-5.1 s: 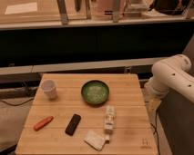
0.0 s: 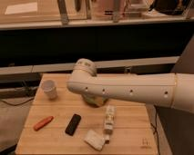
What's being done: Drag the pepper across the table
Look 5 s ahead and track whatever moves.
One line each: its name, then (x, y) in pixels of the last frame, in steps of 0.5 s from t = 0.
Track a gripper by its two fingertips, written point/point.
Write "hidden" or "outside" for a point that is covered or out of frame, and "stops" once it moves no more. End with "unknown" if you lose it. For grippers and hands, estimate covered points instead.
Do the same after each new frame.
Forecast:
robot's right gripper: (99, 106)/(83, 91) (93, 107)/(76, 93) (88, 108)/(70, 96) (83, 110)/(65, 99) (78, 110)/(59, 102) (73, 111)/(53, 104) (70, 112)/(49, 107) (67, 114)/(47, 110) (66, 115)/(45, 112) (61, 115)/(47, 113) (53, 114)/(50, 114)

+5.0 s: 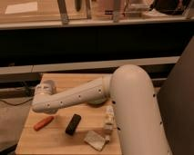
robot's right gripper: (53, 114)/(50, 114) (54, 114)/(53, 113) (53, 113)/(52, 112) (52, 112)/(51, 112) (52, 112)/(51, 111) (54, 110)/(52, 110) (55, 109)/(53, 109) (55, 109)/(54, 108) (55, 108)/(54, 108) (56, 109)/(53, 107) (62, 111)/(48, 104)

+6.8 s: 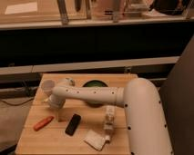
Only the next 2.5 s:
red-orange pepper: (43, 123) (43, 123) (43, 123) (42, 122) (41, 121) (40, 120)
robot's right gripper: (56, 120)/(42, 106) (53, 123)/(40, 108) (49, 125)/(38, 109) (46, 121)/(41, 114) (43, 118)/(42, 117) (43, 118)/(43, 117)

